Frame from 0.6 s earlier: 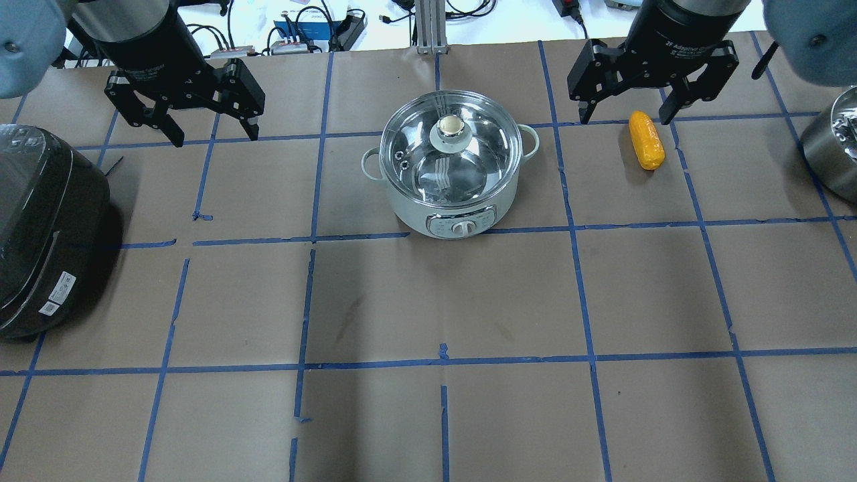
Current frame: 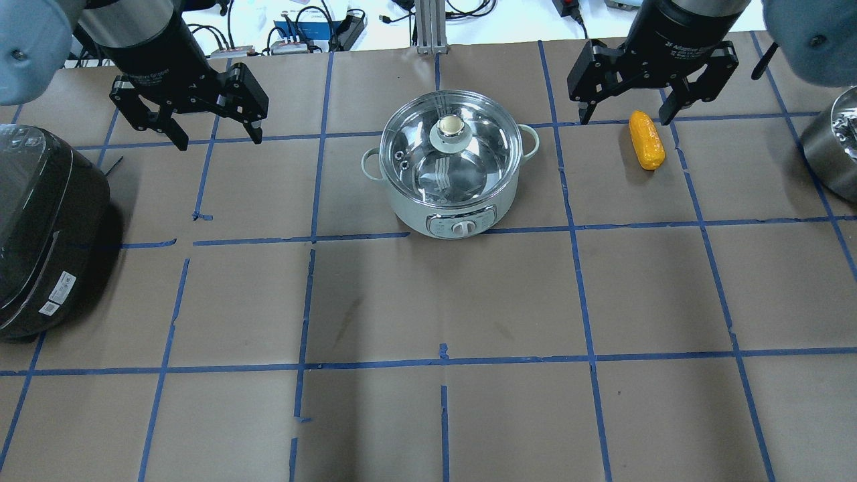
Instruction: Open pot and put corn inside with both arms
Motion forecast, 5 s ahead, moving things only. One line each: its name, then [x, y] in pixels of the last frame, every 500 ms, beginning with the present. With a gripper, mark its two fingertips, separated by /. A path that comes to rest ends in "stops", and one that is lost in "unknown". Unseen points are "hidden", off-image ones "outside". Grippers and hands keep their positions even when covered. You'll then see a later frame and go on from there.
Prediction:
glass pot lid: [450, 146] [450, 146] [450, 146] [450, 146] [450, 144] [448, 137] [356, 108] [244, 124] [258, 155] [264, 169] [264, 169]
yellow corn cob: [645, 141] [645, 141] [645, 141] [645, 141] [645, 141] [645, 141] [645, 141] [645, 141] [645, 141] [643, 141] [577, 131]
robot's left gripper: [190, 145]/[257, 139] [222, 118]/[287, 110] [345, 103]/[402, 91] [415, 125]/[467, 111] [431, 137]/[479, 124] [439, 130]/[467, 123] [328, 87]/[357, 82] [228, 113]/[254, 111] [243, 148]/[266, 146] [235, 157]/[272, 155] [217, 130]/[269, 125]
robot's right gripper: [585, 118]/[659, 119] [585, 118]/[659, 119] [585, 118]/[659, 119] [586, 121]/[659, 122] [587, 125]/[660, 126] [590, 123]/[663, 124] [623, 100]/[686, 103] [640, 117]/[688, 118] [630, 137]/[669, 136] [631, 147]/[655, 147] [565, 127]/[586, 127]

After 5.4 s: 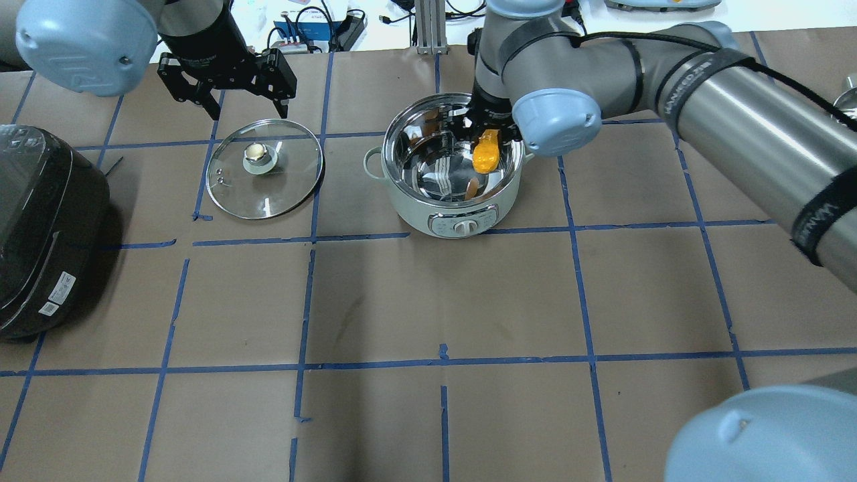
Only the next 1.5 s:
yellow corn cob: [487, 143] [451, 163] [448, 170] [447, 170]
robot's left gripper: [220, 117]/[282, 115] [199, 132]/[267, 133] [185, 132]/[255, 133] [184, 131]/[254, 133]
robot's right gripper: [477, 148]/[499, 148] [440, 167]/[460, 168] [438, 181]/[458, 182] [430, 157]/[477, 159]

